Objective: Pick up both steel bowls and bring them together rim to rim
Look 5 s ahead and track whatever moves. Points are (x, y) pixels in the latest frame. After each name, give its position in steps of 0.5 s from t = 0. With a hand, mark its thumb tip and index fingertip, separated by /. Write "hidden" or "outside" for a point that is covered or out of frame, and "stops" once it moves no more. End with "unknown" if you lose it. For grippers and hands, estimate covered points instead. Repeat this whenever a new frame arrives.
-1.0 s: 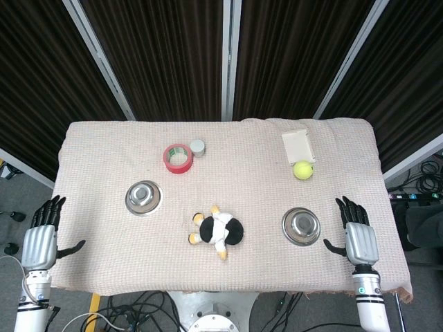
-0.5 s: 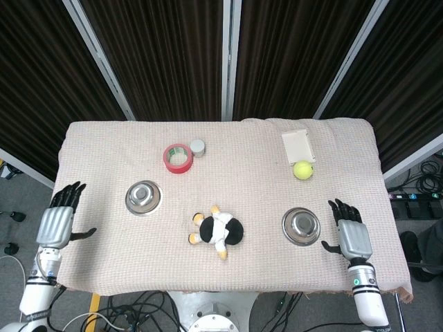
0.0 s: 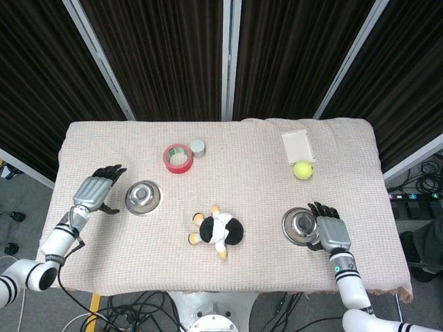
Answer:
steel bowl: (143, 198) (143, 198) (144, 198) (145, 201) (147, 198) (152, 186) (165, 177) (180, 178) (184, 177) (182, 176) (181, 175)
steel bowl: (301, 226) (301, 226) (301, 226) (300, 225) (299, 221) (295, 206) (273, 184) (234, 176) (210, 177) (205, 177) (205, 177)
left robot hand: (118, 211)/(126, 169) (135, 214)/(149, 175) (139, 217)/(154, 182) (140, 218)/(154, 186) (143, 215)/(155, 183) (153, 205)/(159, 169) (171, 199)/(169, 158) (187, 202)/(182, 157) (191, 201)/(187, 157) (189, 198)/(185, 155) (188, 197)/(184, 153)
right robot hand: (307, 243)/(309, 203) (305, 241)/(305, 203) (302, 237)/(299, 204) (301, 236)/(297, 206) (300, 234)/(297, 203) (295, 223)/(297, 188) (271, 204)/(278, 165) (231, 197)/(235, 155) (208, 198)/(210, 155) (203, 198)/(205, 156) (203, 198)/(205, 155)

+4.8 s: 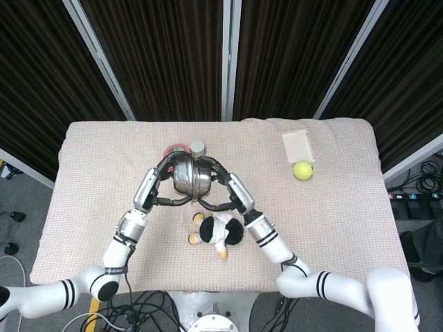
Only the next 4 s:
steel bowl: (184, 176) (177, 174) (174, 176) (150, 181) (133, 185) (138, 189) (144, 194) stops
steel bowl: (201, 178) (210, 174) (208, 174) (255, 202) (291, 225) (287, 228) (285, 230) (282, 237) (282, 237)
left robot hand: (190, 198)/(186, 154) (185, 196)/(181, 151) (181, 199)/(176, 154) (154, 202)/(151, 161) (133, 204)/(132, 168) (134, 206)/(143, 171) (137, 210)/(147, 171) (126, 211)/(127, 169) (92, 226)/(71, 183)
right robot hand: (199, 200)/(201, 158) (209, 194)/(211, 152) (207, 196)/(208, 154) (255, 221)/(255, 183) (293, 243)/(292, 207) (289, 244)/(289, 209) (290, 243)/(288, 207) (301, 238)/(303, 193) (333, 216)/(351, 174)

